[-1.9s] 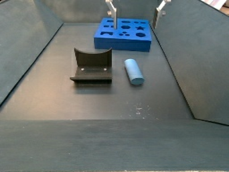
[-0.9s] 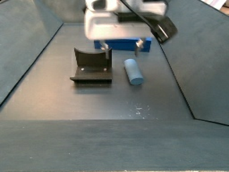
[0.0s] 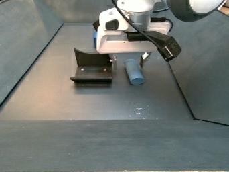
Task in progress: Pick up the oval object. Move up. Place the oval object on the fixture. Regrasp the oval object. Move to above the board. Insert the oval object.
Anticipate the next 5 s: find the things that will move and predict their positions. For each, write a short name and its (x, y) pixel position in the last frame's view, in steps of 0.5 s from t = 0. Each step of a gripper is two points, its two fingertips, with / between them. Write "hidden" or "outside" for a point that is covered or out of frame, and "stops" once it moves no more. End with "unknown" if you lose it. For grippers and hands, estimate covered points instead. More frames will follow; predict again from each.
light blue oval peg: (134, 72) (136, 72) (137, 71) (137, 71) (138, 70) (140, 55) (142, 40) (142, 27) (136, 23) (121, 28) (105, 29)
gripper: (116, 68)/(139, 67) (122, 70)/(144, 69) (129, 69)/(139, 68) (129, 69)/(139, 68) (130, 68)/(140, 67) (130, 56)/(141, 55) (130, 43)/(142, 43) (133, 25)/(146, 25) (128, 23)/(141, 23) (114, 28)/(127, 28) (104, 31)/(116, 31)

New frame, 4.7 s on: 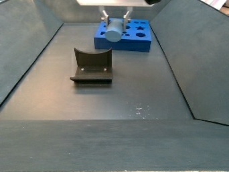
light blue oval peg: (115, 31) (99, 27) (91, 23) (90, 21) (91, 32) (91, 51) (92, 62) stops
gripper: (110, 29)/(122, 30) (100, 31)/(112, 32) (84, 18)/(97, 20) (84, 15)/(98, 17) (86, 24)/(99, 24) (87, 49)/(99, 48) (87, 56)/(98, 55) (79, 54)/(104, 53) (75, 35)/(103, 35) (74, 17)/(103, 16) (76, 5)/(105, 3)

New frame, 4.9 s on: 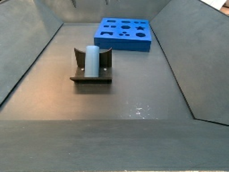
light blue oval peg: (92, 62) (92, 62) (92, 62) (92, 62) (92, 62) (92, 62) (92, 62) (92, 62) (92, 62) (93, 62) (92, 49)
gripper: (76, 5)/(105, 3) (75, 7)/(105, 4) (75, 8)/(105, 5) (75, 7)/(106, 5) (75, 5)/(107, 4) (74, 5)/(107, 3) (80, 31)/(109, 28) (82, 49)/(109, 46) (82, 59)/(107, 57) (87, 59)/(102, 57) (86, 48)/(98, 47)

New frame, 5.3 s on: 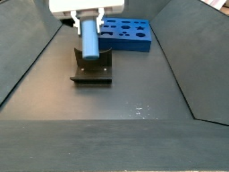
light blue oval peg: (90, 39) (89, 20) (93, 5) (101, 0) hidden hidden hidden hidden (125, 1) (125, 4) (126, 7)
gripper: (84, 37)/(98, 36) (82, 16)/(97, 14) outside outside outside outside outside outside outside outside (122, 4)/(130, 4)

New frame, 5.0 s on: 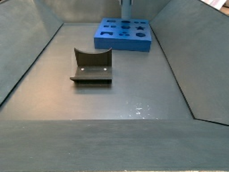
light blue oval peg: (126, 7) (126, 8) (127, 8) (128, 10) (127, 11) (125, 11) (126, 11) (126, 14) (128, 16) (128, 20) (126, 22)
gripper: (122, 4)/(130, 4) (122, 4)/(130, 4) (122, 4)/(131, 4) (124, 7)/(132, 7) (121, 7)/(129, 7) (121, 8)/(129, 8) (121, 7)/(129, 8) (123, 11)/(130, 11) (124, 12)/(132, 12) (124, 17)/(132, 17) (120, 21)/(128, 21)

